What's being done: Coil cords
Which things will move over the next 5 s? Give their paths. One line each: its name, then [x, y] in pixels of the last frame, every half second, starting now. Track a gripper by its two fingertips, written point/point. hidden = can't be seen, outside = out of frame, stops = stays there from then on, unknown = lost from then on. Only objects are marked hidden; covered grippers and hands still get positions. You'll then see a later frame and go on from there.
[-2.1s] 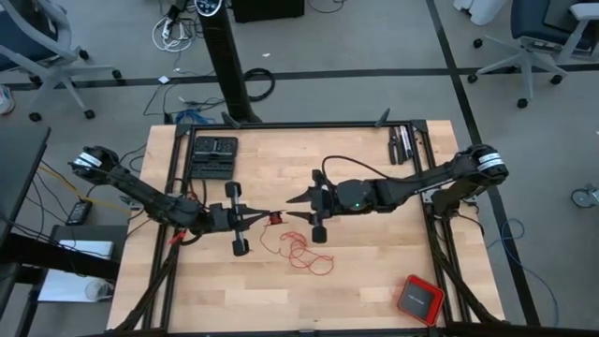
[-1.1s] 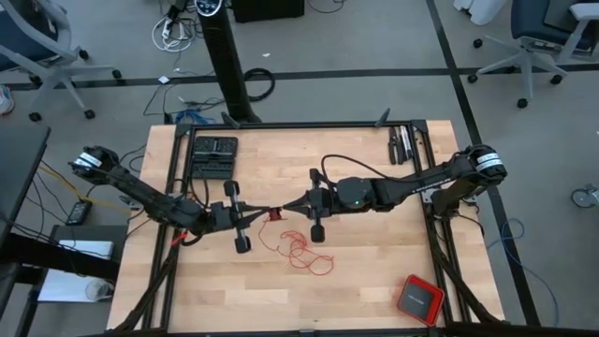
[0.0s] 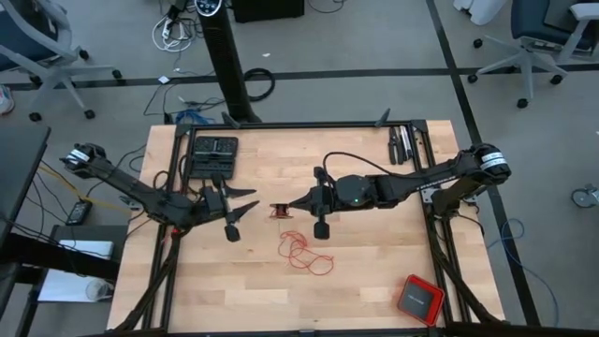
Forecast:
dark red spool: [281, 211] [280, 213] [280, 215] [281, 216] [281, 204] [281, 202] [279, 204] [276, 200] [273, 192] [270, 189] [267, 189]
robot's left gripper: [256, 192]/[259, 202] [267, 201]/[269, 211] [271, 203]/[272, 214] [275, 210]/[275, 210] [273, 202]/[273, 202] [273, 199]/[273, 199] [272, 199]/[272, 199] [263, 188]/[263, 188] [262, 183]/[262, 183] [263, 194]/[263, 194] [259, 188]/[259, 188]
robot's right gripper: [290, 206]/[290, 206] [289, 208]/[289, 208] [288, 208]/[288, 208] [288, 211]/[288, 209] [297, 208]/[297, 202] [280, 217]/[280, 212] [288, 202]/[288, 202] [290, 214]/[290, 214] [277, 226]/[277, 226] [308, 180]/[308, 180] [303, 231]/[303, 231]

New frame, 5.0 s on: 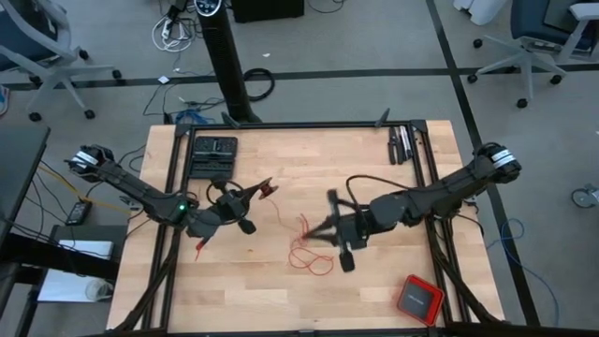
dark red spool: [267, 189] [265, 177] [275, 198] [267, 189] [257, 175] [266, 183] [272, 191] [262, 189] [259, 177] [264, 167] [274, 184]
robot's left gripper: [258, 187]/[258, 187] [257, 178]/[257, 178] [267, 194]/[267, 194] [263, 204]/[263, 204] [249, 176]/[249, 176] [241, 164]/[241, 164] [269, 201]/[269, 201] [253, 192]/[253, 192] [250, 177]/[250, 177] [252, 162]/[252, 162] [276, 201]/[276, 201]
robot's right gripper: [303, 236]/[303, 236] [289, 241]/[289, 241] [307, 198]/[307, 198] [330, 171]/[330, 171] [325, 243]/[325, 243] [317, 265]/[316, 265] [335, 185]/[335, 185] [343, 182]/[343, 182] [347, 287]/[347, 287] [311, 246]/[311, 245] [330, 207]/[333, 200]

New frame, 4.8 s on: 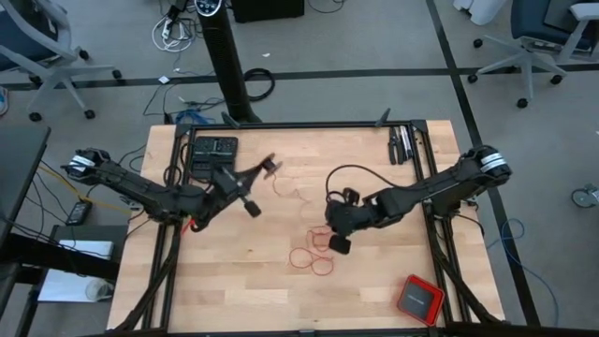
dark red spool: [270, 166] [280, 205] [278, 226] [275, 218] [276, 223] [276, 222] [275, 217] [275, 209] [278, 203] stops
robot's left gripper: [262, 167]/[262, 167] [275, 210]/[275, 210] [274, 227]/[274, 227] [267, 211]/[267, 211] [269, 220]/[269, 220] [270, 218]/[270, 218] [268, 212]/[268, 212] [255, 195]/[260, 207] [260, 207]/[263, 219] [267, 206]/[270, 217] [269, 204]/[271, 214]
robot's right gripper: [327, 225]/[328, 220] [309, 206]/[311, 197] [307, 210]/[306, 201] [300, 222]/[298, 213] [293, 215]/[292, 206] [285, 216]/[284, 207] [279, 210]/[279, 209] [281, 202]/[281, 201] stops

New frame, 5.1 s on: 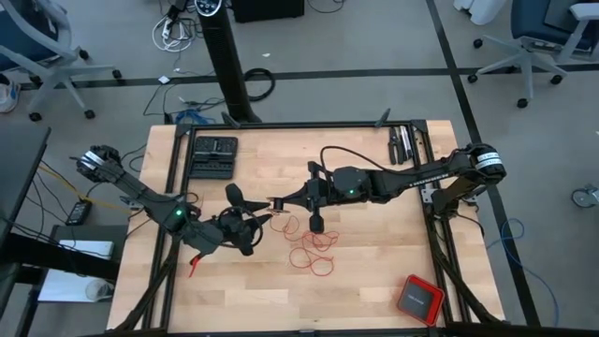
dark red spool: [278, 204] [278, 204] [277, 204] [277, 206] [278, 207] [280, 206] [281, 206] [296, 221] [320, 247] [301, 220] [299, 218]
robot's left gripper: [270, 204]/[271, 213] [271, 207]/[271, 208] [268, 206]/[268, 206] [262, 207]/[262, 207] [260, 216]/[260, 216] [270, 216]/[270, 216] [266, 215]/[267, 217] [259, 217]/[262, 224] [267, 215]/[270, 223] [273, 211]/[276, 219] [282, 204]/[284, 212]
robot's right gripper: [284, 199]/[284, 199] [285, 200]/[285, 200] [285, 201]/[285, 200] [285, 201]/[285, 201] [283, 198]/[283, 198] [282, 195]/[282, 195] [282, 194]/[282, 194] [300, 216]/[300, 216] [322, 233]/[322, 233] [306, 211]/[306, 211] [303, 208]/[303, 208]

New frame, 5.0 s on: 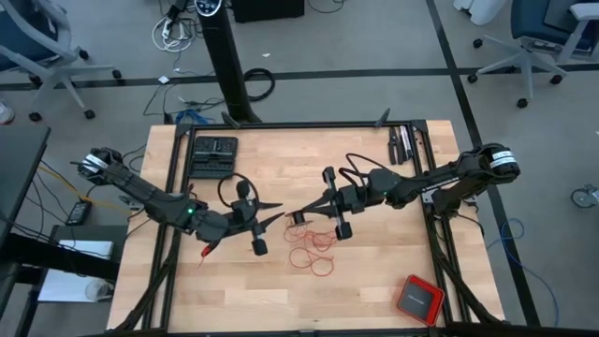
dark red spool: [299, 218] [298, 215] [297, 213] [295, 210] [291, 207] [291, 204] [291, 202] [292, 200] [292, 198] [289, 198] [277, 194]
robot's left gripper: [282, 204]/[284, 212] [281, 207]/[283, 215] [284, 203]/[286, 211] [292, 206]/[292, 210] [283, 202]/[283, 202] [283, 199]/[283, 199] [283, 198]/[283, 198] [284, 197]/[284, 197] [284, 195]/[284, 195] [281, 195]/[281, 195] [271, 190]/[271, 190]
robot's right gripper: [303, 208]/[303, 208] [303, 208]/[303, 208] [302, 206]/[302, 206] [302, 207]/[302, 207] [311, 197]/[311, 190] [297, 217]/[297, 210] [297, 222]/[297, 215] [298, 220]/[297, 214] [298, 215]/[298, 214] [311, 199]/[311, 199] [336, 185]/[336, 185]

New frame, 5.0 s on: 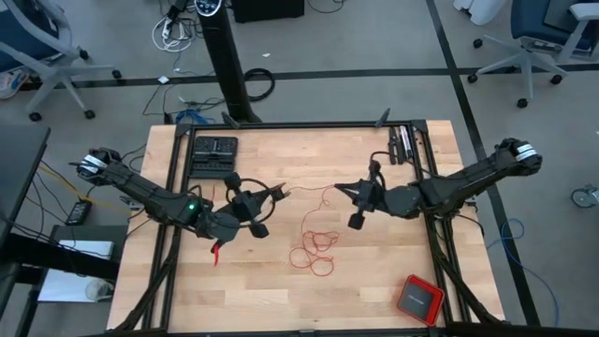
dark red spool: [277, 194] [277, 186] [279, 185] [285, 182] [292, 180] [298, 182] [299, 185] [294, 171] [288, 163] [293, 168] [295, 185]
robot's left gripper: [271, 190]/[271, 190] [268, 184]/[268, 184] [269, 183]/[269, 183] [270, 180]/[270, 180] [284, 178]/[284, 178] [289, 181]/[289, 181] [290, 183]/[290, 183] [284, 170]/[284, 170] [278, 160]/[278, 160] [284, 165]/[284, 165] [289, 183]/[289, 183]
robot's right gripper: [336, 185]/[336, 185] [321, 205]/[321, 205] [289, 207]/[289, 207] [281, 220]/[281, 220] [281, 225]/[281, 225] [281, 222]/[281, 222] [285, 208]/[285, 208] [287, 202]/[287, 202] [283, 214]/[283, 214] [286, 226]/[286, 221] [318, 227]/[318, 220]

